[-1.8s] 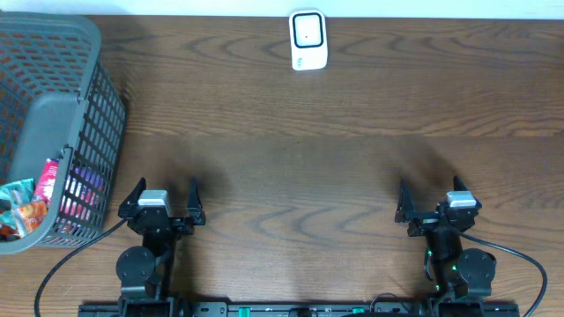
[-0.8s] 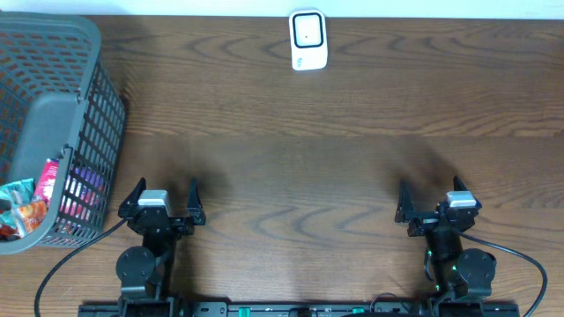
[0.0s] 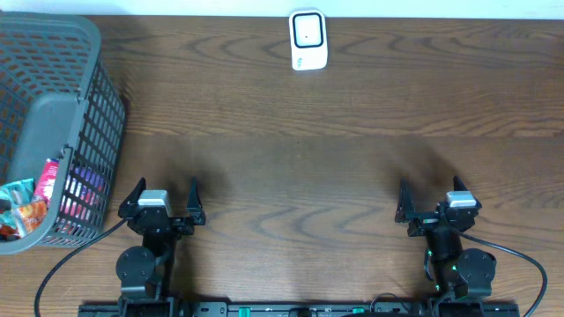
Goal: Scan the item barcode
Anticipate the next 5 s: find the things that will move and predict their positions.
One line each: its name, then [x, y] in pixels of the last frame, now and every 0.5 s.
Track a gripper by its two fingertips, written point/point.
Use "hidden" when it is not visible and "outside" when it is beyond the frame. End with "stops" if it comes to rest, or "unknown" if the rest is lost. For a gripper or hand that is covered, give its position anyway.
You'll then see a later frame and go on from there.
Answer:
left gripper: [143, 178]/[194, 178] [143, 178]/[194, 178] [143, 178]/[194, 178] [143, 178]/[194, 178] [143, 178]/[194, 178] [143, 178]/[194, 178] [147, 173]/[199, 179] [152, 168]/[206, 179] [158, 162]/[212, 180] [163, 162]/[217, 184] [157, 138]/[214, 161]

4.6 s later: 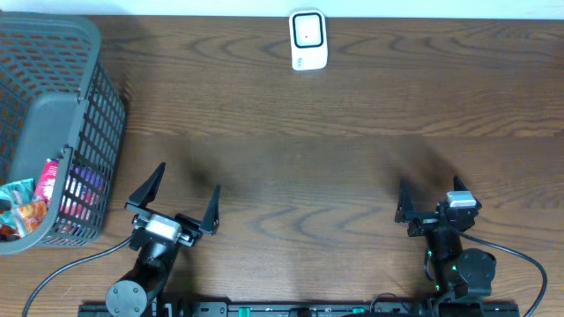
left gripper: [164, 162]/[219, 185] [155, 132]/[213, 155] [163, 103]/[220, 131] [125, 77]/[204, 97] [99, 67]/[191, 70] [13, 40]/[97, 25] [0, 75]/[40, 48] [7, 97]/[53, 74] [13, 119]/[67, 99] [17, 153]/[64, 136] [30, 177]/[65, 163]

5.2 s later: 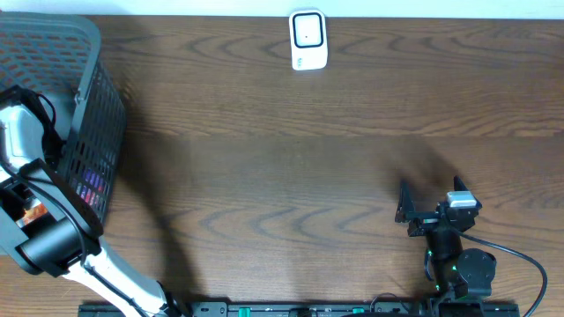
red and purple packet: [70, 193] [66, 182] [48, 150] [20, 92] [104, 34] [227, 64] [292, 100] [300, 111] [306, 116] [310, 120] [310, 120]
small orange tissue pack: [31, 217] [31, 217] hidden [65, 202] [65, 202] [65, 202] [65, 202] hidden hidden hidden [65, 202]
left gripper: [35, 183]/[65, 171] [45, 169]/[58, 164] [35, 139]/[45, 134] [13, 89]/[18, 86] [93, 43]/[106, 42] [220, 65]/[232, 68] [288, 97]/[301, 102] [241, 88]/[273, 94] [161, 63]/[215, 69] [57, 55]/[126, 55] [16, 97]/[47, 90]

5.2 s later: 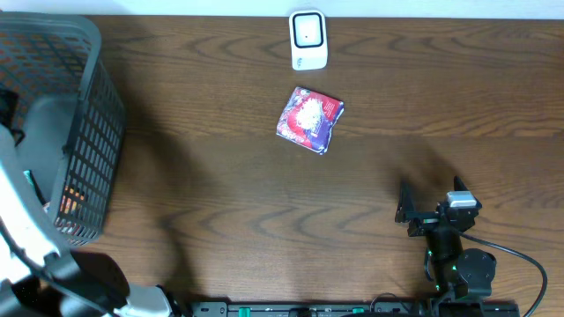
small orange tissue pack: [65, 202] [65, 202] hidden hidden [65, 202] [68, 195] [66, 186] [36, 138] [1, 84] [142, 65] [250, 109]
left gripper: [0, 114]/[16, 104] [18, 145]/[62, 130] [28, 176]/[67, 160] [35, 189]/[69, 174] [44, 199]/[70, 186] [50, 197]/[72, 186] [50, 188]/[71, 177] [26, 147]/[39, 136] [0, 101]/[3, 90] [106, 49]/[135, 61] [200, 72]/[230, 76]

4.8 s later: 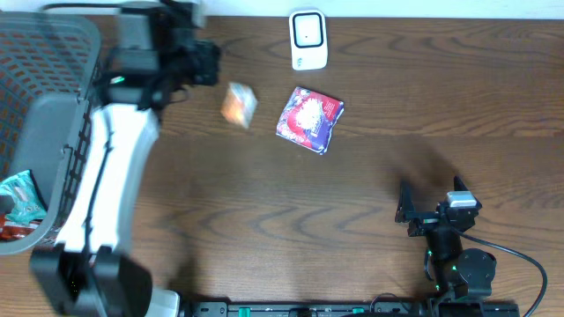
red and purple packet: [310, 120] [310, 120] [310, 120] [310, 120] [313, 120] [316, 121] [335, 122] stops
small orange tissue pack: [239, 105] [267, 115] [267, 115] [267, 115] [271, 118] [277, 121] [296, 128] stops
left gripper: [183, 60]/[213, 64] [226, 90]/[256, 94] [226, 101]/[252, 105] [224, 107]/[248, 110] [237, 110]/[258, 114] [254, 114]/[272, 119] [273, 122]/[290, 127] [220, 62]/[242, 67] [93, 46]/[122, 42] [52, 98]/[77, 91] [11, 150]/[32, 139]

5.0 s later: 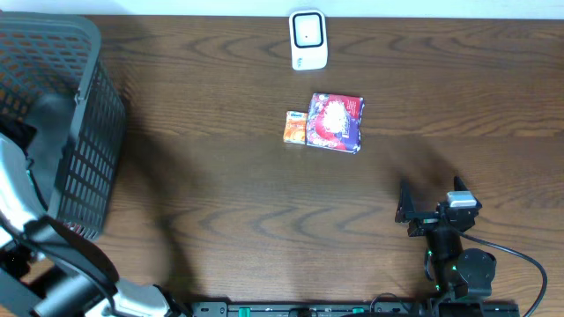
teal packet: [22, 197] hidden hidden hidden hidden [113, 39] [236, 65] [267, 107] [276, 121] stops
left gripper: [11, 150]/[32, 139] [13, 170]/[34, 160] [16, 191]/[36, 181] [31, 161]/[50, 153] [54, 99]/[71, 91] [103, 51]/[118, 46] [234, 68]/[244, 70] [264, 103]/[274, 107] [258, 104]/[273, 109] [168, 64]/[218, 69] [66, 48]/[137, 44]

